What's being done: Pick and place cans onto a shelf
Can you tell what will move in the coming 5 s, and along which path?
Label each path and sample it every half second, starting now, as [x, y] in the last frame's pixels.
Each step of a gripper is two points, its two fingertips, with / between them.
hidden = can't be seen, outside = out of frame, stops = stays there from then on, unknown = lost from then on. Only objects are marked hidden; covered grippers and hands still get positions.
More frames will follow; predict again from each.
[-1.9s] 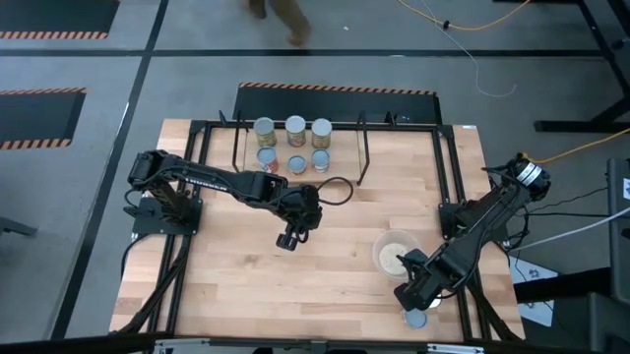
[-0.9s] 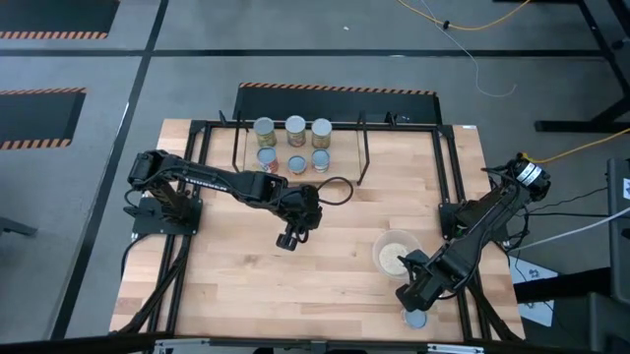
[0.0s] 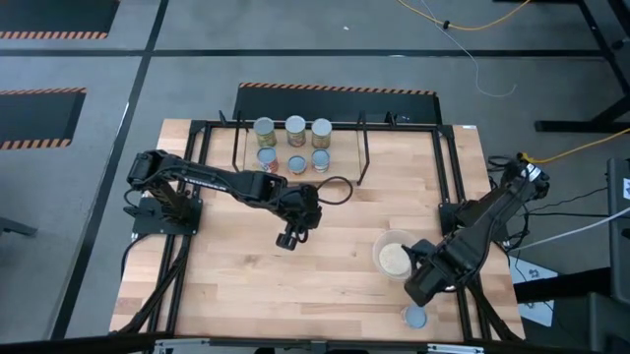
tall can with teal and green label: [440, 281] hidden [359, 218] [350, 209] [340, 192] [333, 151] [343, 138] stops
robot's left gripper: [314, 224]/[313, 228] [305, 218]/[304, 222] stops
robot's right gripper: [437, 285]/[437, 285] [415, 261]/[415, 261] [382, 229]/[382, 229] [359, 212]/[359, 212] [355, 196]/[355, 196] [346, 153]/[346, 153] [355, 140]/[355, 140] [353, 141]/[353, 141] [353, 142]/[353, 142] [349, 140]/[349, 140] [347, 143]/[347, 143]

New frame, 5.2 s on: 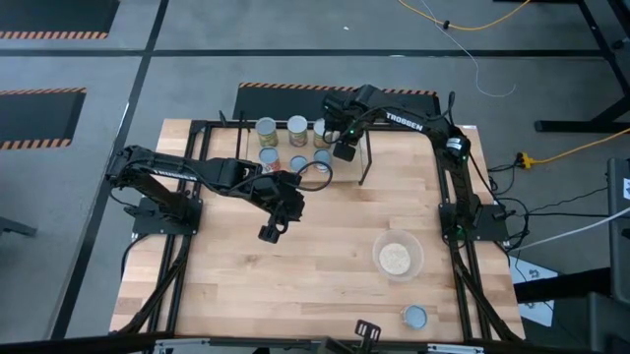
robot's left gripper: [302, 216]/[300, 220] [302, 216]/[300, 220] [302, 216]/[300, 220] [302, 216]/[300, 220] [302, 216]/[300, 220] [295, 216]/[294, 220] [270, 243]/[269, 247] [271, 256]/[269, 260] stops
robot's right gripper: [347, 143]/[347, 143] [346, 143]/[347, 142] [344, 142]/[344, 140] [343, 141]/[343, 139] [341, 140]/[342, 138] [339, 136]/[340, 135] [339, 183]/[339, 181] [363, 272]/[363, 270] [386, 310]/[390, 304] [387, 331]/[394, 325] [391, 342]/[398, 336]

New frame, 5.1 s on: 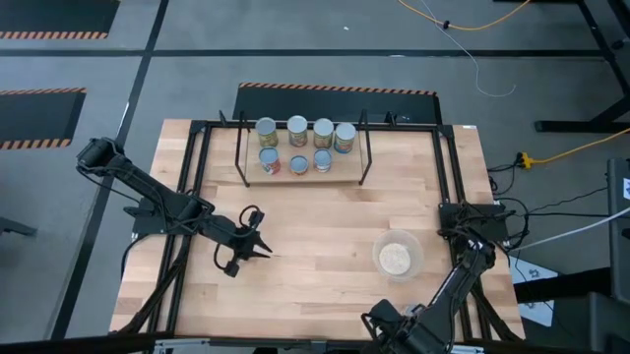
robot's left gripper: [272, 253]/[270, 257] [274, 250]/[272, 254] [273, 251]/[271, 255] [273, 251]/[271, 255] [273, 251]/[271, 255] [273, 251]/[272, 255] [276, 251]/[274, 255] [277, 251]/[275, 255] [278, 250]/[276, 254] [279, 246]/[278, 250] [280, 243]/[279, 247]
robot's right gripper: [389, 341]/[396, 335] [408, 327]/[415, 323] [406, 326]/[413, 322] [406, 325]/[412, 321] [405, 327]/[412, 323] [413, 326]/[414, 326] [400, 326]/[400, 326] [347, 269]/[347, 268] [333, 202]/[333, 201] [352, 181]/[352, 181] [351, 168]/[351, 167]

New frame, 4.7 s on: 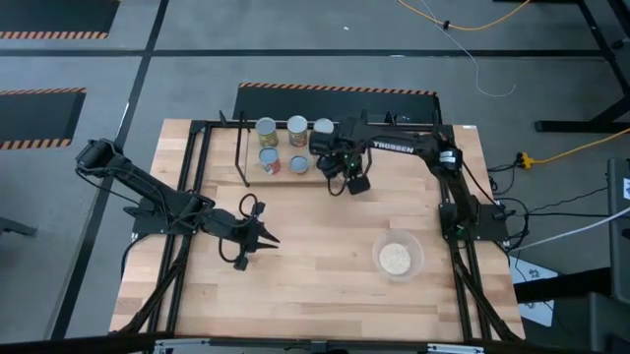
robot's left gripper: [280, 243]/[279, 247] [280, 243]/[279, 247] [280, 243]/[279, 247] [280, 243]/[279, 247] [280, 243]/[279, 247] [280, 243]/[279, 247] [280, 242]/[279, 247] [291, 214]/[290, 218] [266, 189]/[266, 193] [251, 193]/[251, 197] [249, 197]/[249, 201]
robot's right gripper: [351, 174]/[351, 174] [354, 170]/[354, 169] [352, 169]/[352, 169] [351, 169]/[350, 169] [351, 170]/[349, 167] [351, 167]/[349, 164] [348, 164]/[346, 160] [334, 175]/[332, 172] [368, 184]/[367, 180] [394, 197]/[394, 192] [406, 197]/[406, 193]

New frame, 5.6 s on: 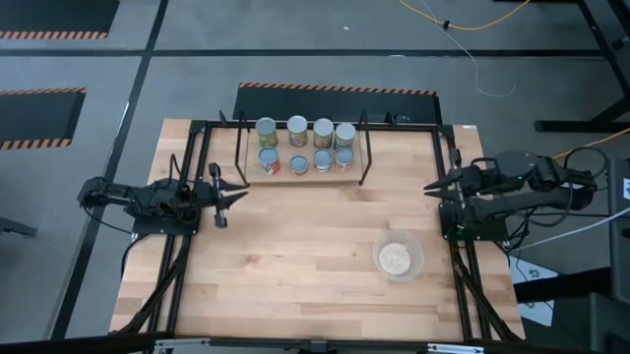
robot's right gripper: [423, 194]/[422, 190] [426, 195]/[425, 190] [426, 196]/[425, 191] [415, 198]/[414, 193] [394, 207]/[393, 203] [404, 205]/[404, 201] [398, 209]/[397, 205] stops

